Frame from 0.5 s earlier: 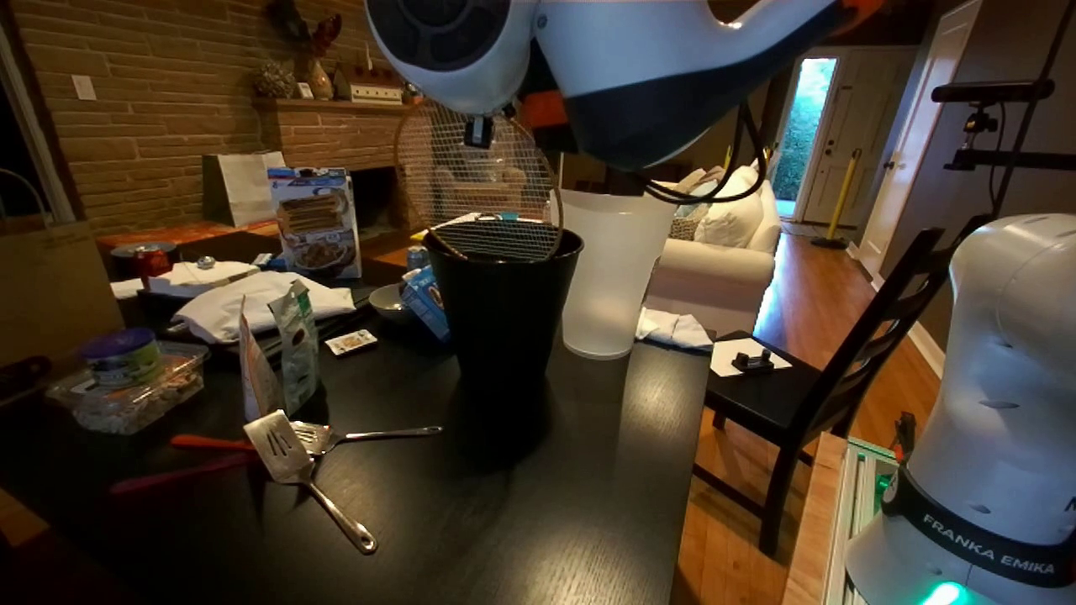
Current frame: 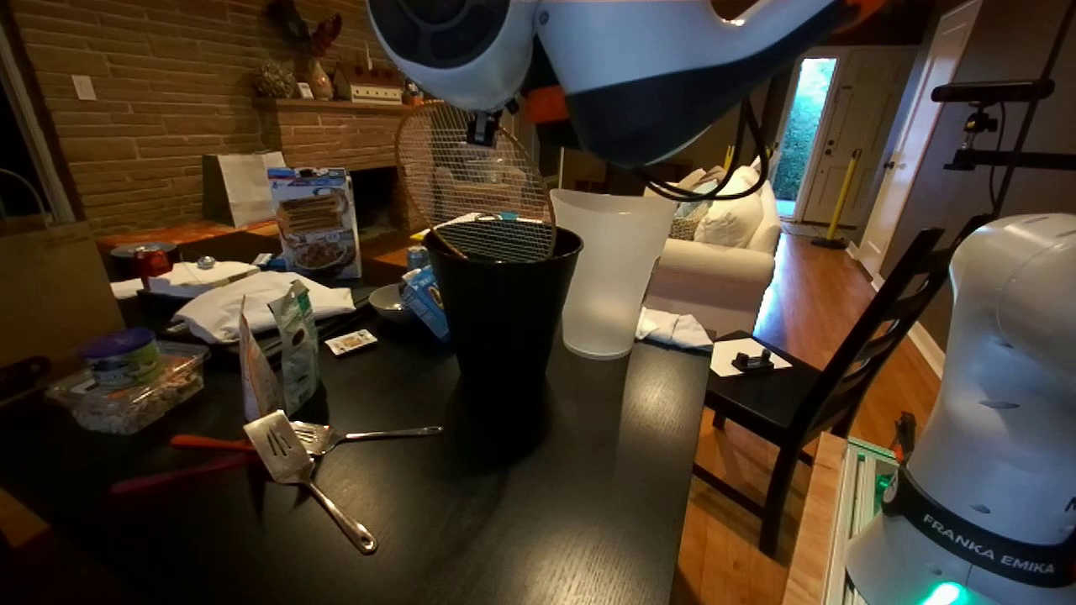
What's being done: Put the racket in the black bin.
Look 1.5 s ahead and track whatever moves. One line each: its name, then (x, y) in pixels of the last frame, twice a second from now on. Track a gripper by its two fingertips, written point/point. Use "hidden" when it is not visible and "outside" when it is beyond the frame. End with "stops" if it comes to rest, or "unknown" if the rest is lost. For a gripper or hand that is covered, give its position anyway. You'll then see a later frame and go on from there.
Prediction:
gripper: (498, 41)/(488, 116) (514, 42)/(496, 118) (543, 6)/(508, 71) outside/(501, 50)

